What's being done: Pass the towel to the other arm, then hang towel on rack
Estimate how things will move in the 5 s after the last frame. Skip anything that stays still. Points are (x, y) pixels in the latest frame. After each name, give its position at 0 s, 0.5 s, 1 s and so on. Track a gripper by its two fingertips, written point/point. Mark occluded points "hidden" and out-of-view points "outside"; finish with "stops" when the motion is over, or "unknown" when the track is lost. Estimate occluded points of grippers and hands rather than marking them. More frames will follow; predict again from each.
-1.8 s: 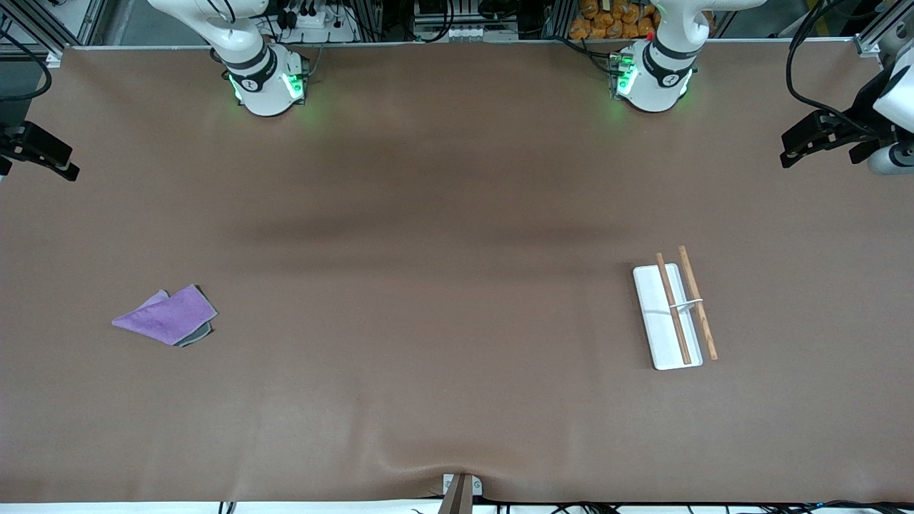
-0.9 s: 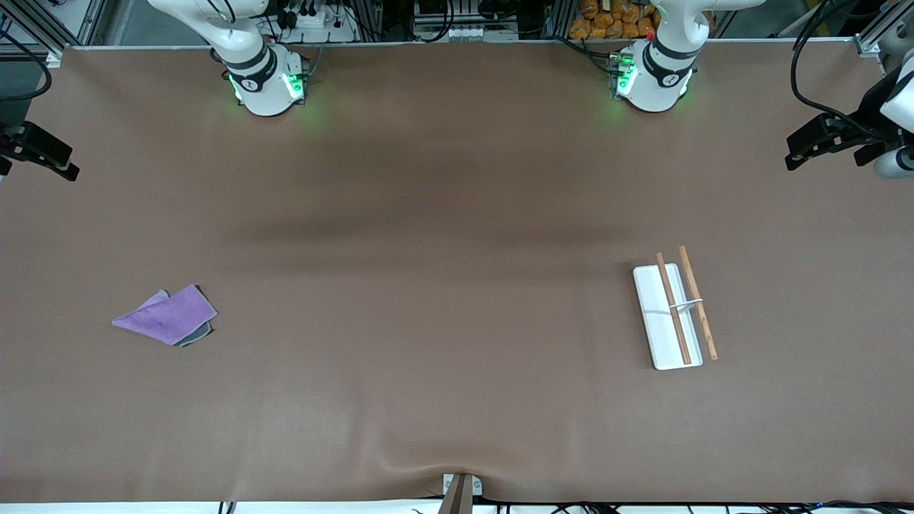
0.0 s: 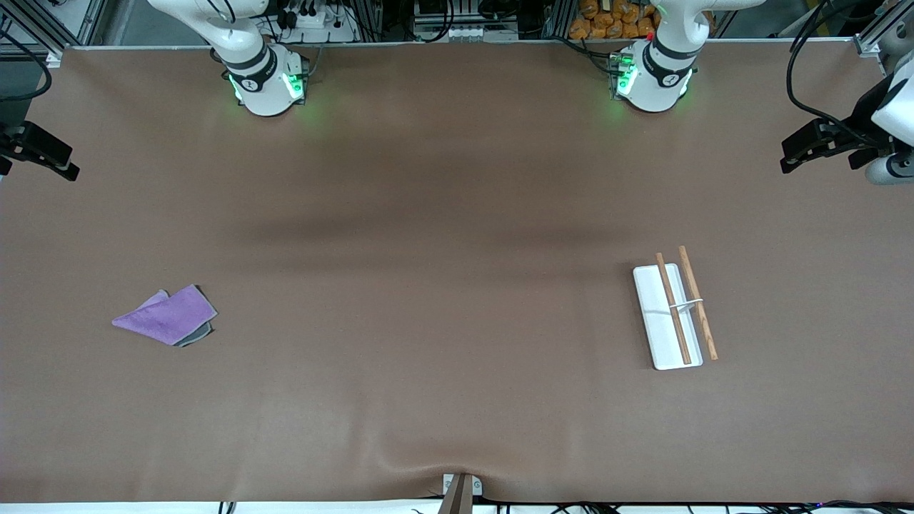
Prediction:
purple towel: (171, 317) (171, 317) (171, 317) (171, 317) (171, 317) (171, 317) (171, 317) (171, 317) (173, 316) (165, 318) (133, 317)
robot's right gripper: (11, 170)/(74, 175) (14, 193)/(74, 200) (17, 236)/(69, 247) (25, 273)/(69, 287) (59, 298)/(92, 318) (91, 302)/(112, 325) (103, 307)/(121, 331) (116, 307)/(133, 329) (128, 317)/(132, 322) (122, 326)/(123, 327) (94, 329)/(96, 330)

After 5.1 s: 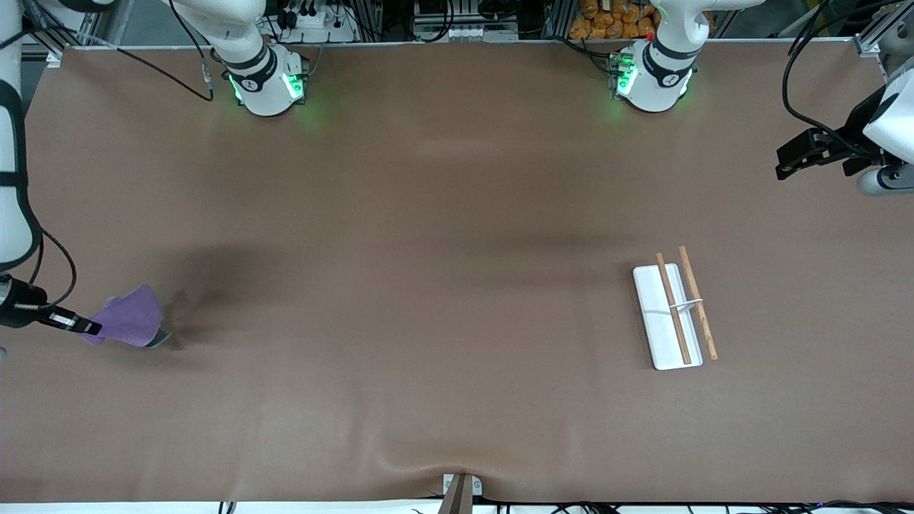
purple towel: (130, 317) (146, 313) (228, 307) (284, 291) (341, 263) (395, 242) (451, 233) (496, 222) (518, 213) stops
robot's left gripper: (780, 175)/(842, 171) (779, 177)/(840, 173) (770, 209)/(829, 206) (713, 250)/(763, 251) (617, 266)/(660, 267) (574, 267)/(611, 264) (536, 266)/(569, 252) (510, 265)/(534, 246) (512, 266)/(532, 248) (518, 261)/(528, 252) (523, 256)/(523, 255)
robot's right gripper: (94, 328)/(96, 329) (114, 325)/(116, 326) (204, 320)/(206, 320) (265, 300)/(268, 300) (323, 266)/(325, 266) (381, 248)/(384, 248) (434, 236)/(437, 236) (490, 223)/(492, 224) (504, 216)/(506, 217) stops

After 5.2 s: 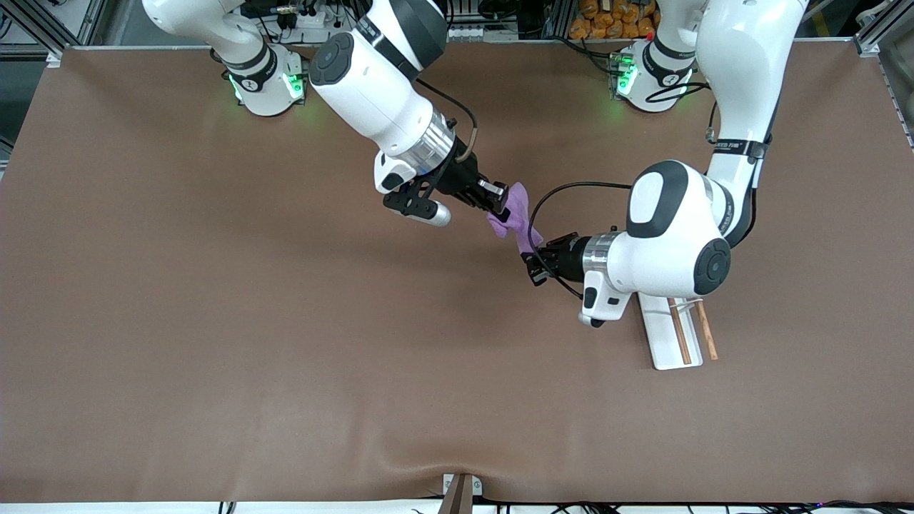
purple towel: (518, 217) (527, 234) (561, 274) (581, 279) (627, 285) (676, 291) (686, 283) (691, 283) (694, 284) (693, 287) (692, 293)
robot's left gripper: (523, 256)/(524, 256) (542, 267)/(542, 267) (568, 276)/(568, 275) (592, 282)/(592, 282) (636, 296)/(636, 296) (692, 287)/(692, 286) (705, 280)/(706, 280) (702, 284)/(702, 283) (713, 285)/(713, 285) (713, 288)/(713, 288) (712, 294)/(712, 293)
robot's right gripper: (504, 217)/(506, 217) (499, 216)/(510, 219) (479, 212)/(517, 222) (446, 230)/(486, 238) (330, 249)/(375, 250) (179, 231)/(230, 227) (68, 178)/(128, 176) (45, 162)/(104, 168) stops

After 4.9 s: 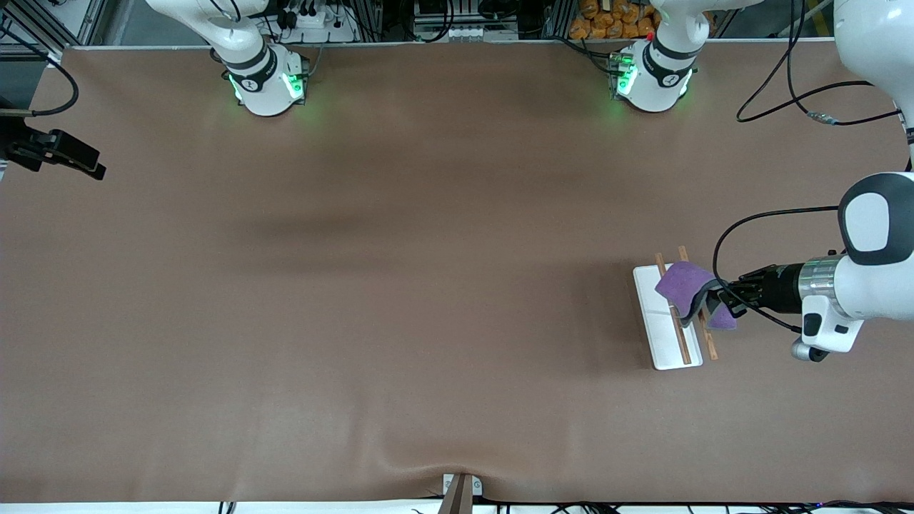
robot's left gripper: (712, 293)/(713, 293) (710, 297)/(711, 297) (709, 299)/(709, 298) (705, 300)/(706, 299) (714, 301)/(715, 301) (721, 304)/(730, 298) (717, 312)/(748, 295) (720, 312)/(759, 295) (731, 309)/(774, 293) (751, 301)/(797, 284) (769, 261)/(819, 246)

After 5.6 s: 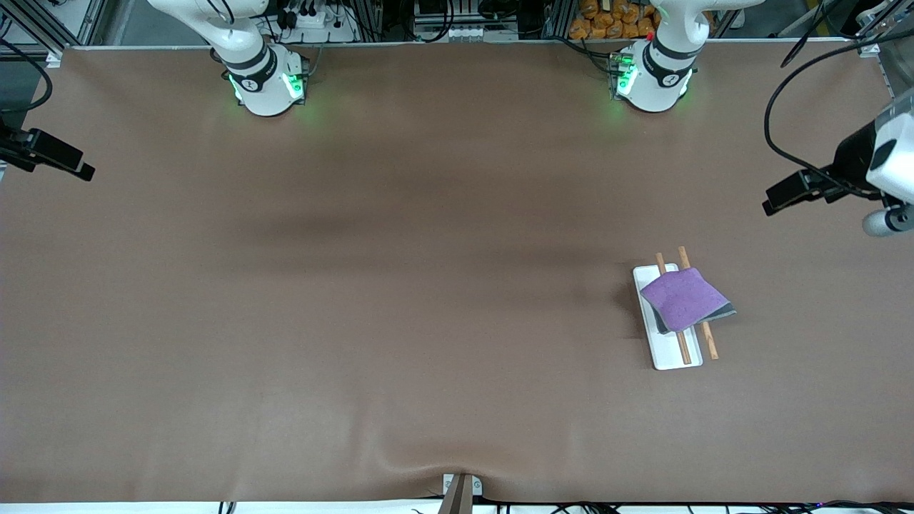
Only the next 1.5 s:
robot's left gripper: (768, 210)/(822, 198) (763, 187)/(818, 178) (760, 173)/(816, 165) (768, 167)/(829, 164)

